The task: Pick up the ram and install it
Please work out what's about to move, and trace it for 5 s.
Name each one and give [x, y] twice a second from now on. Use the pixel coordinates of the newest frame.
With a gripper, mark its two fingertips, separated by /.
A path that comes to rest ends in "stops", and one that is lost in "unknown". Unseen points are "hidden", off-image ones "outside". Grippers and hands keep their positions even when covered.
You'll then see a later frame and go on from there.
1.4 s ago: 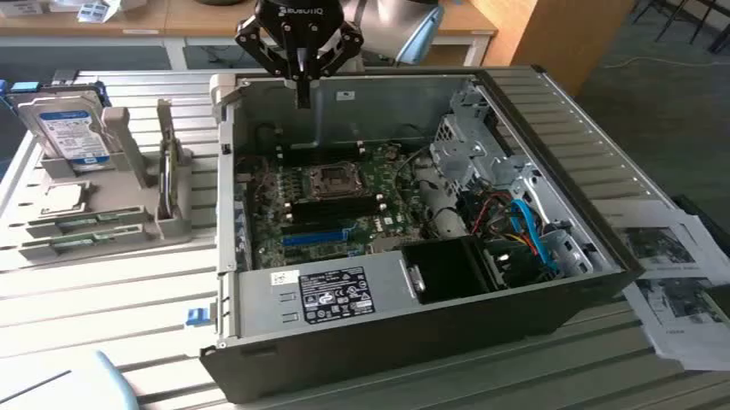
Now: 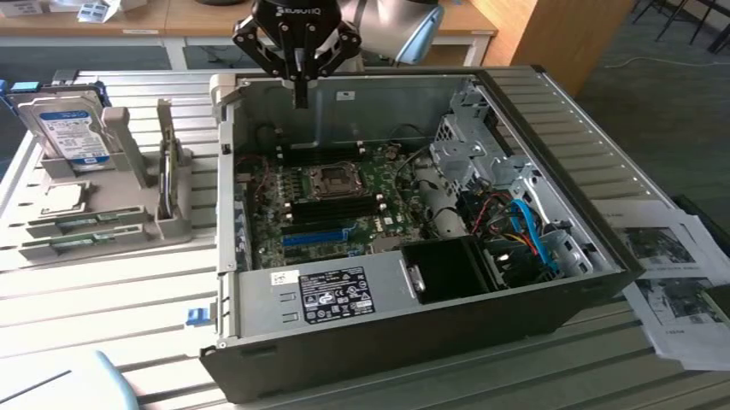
black two-finger gripper: [298, 108]/[305, 108] [289, 109]/[296, 109] [280, 109]/[287, 109] [271, 110]/[278, 110] [262, 110]/[269, 110] [250, 111]/[257, 111] [238, 112]/[245, 112] [226, 112]/[234, 112] [213, 113]/[221, 113] [200, 114]/[208, 114] [186, 115]/[194, 115]

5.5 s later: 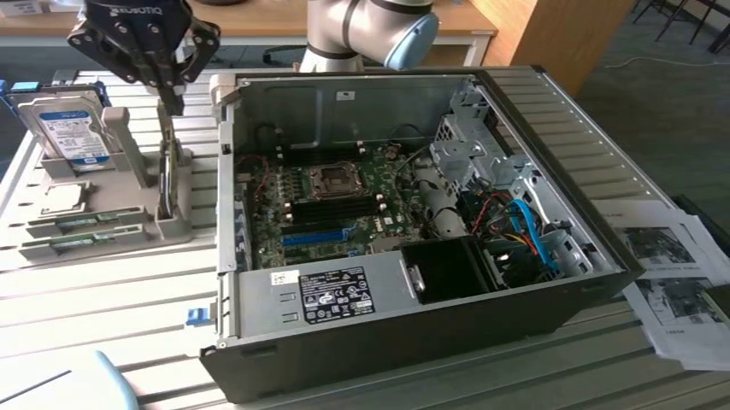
black two-finger gripper: [172, 115]/[180, 115] [158, 116]/[166, 116] [145, 117]/[153, 117] [132, 117]/[140, 117] [119, 118]/[127, 117] [106, 119]/[114, 118] [94, 120]/[102, 118] [80, 120]/[88, 119] [66, 121]/[74, 120] [52, 122]/[60, 121] [40, 122]/[48, 122]

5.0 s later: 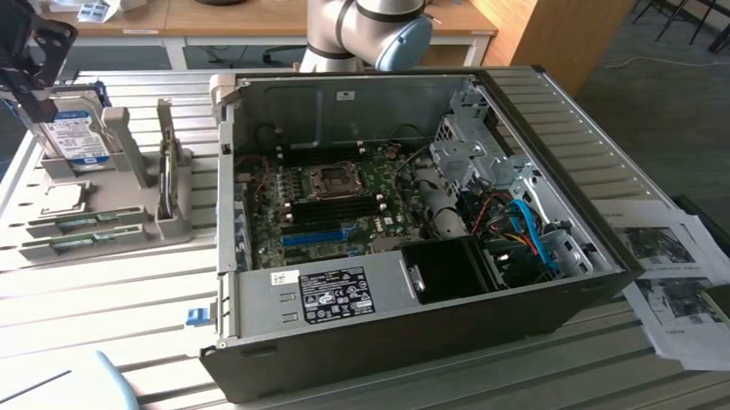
black two-finger gripper: [40, 122]/[48, 122] [29, 123]/[36, 122] [18, 123]/[25, 122] [7, 124]/[15, 123] outside outside outside outside outside [0, 115]/[6, 114] [0, 113]/[7, 112]

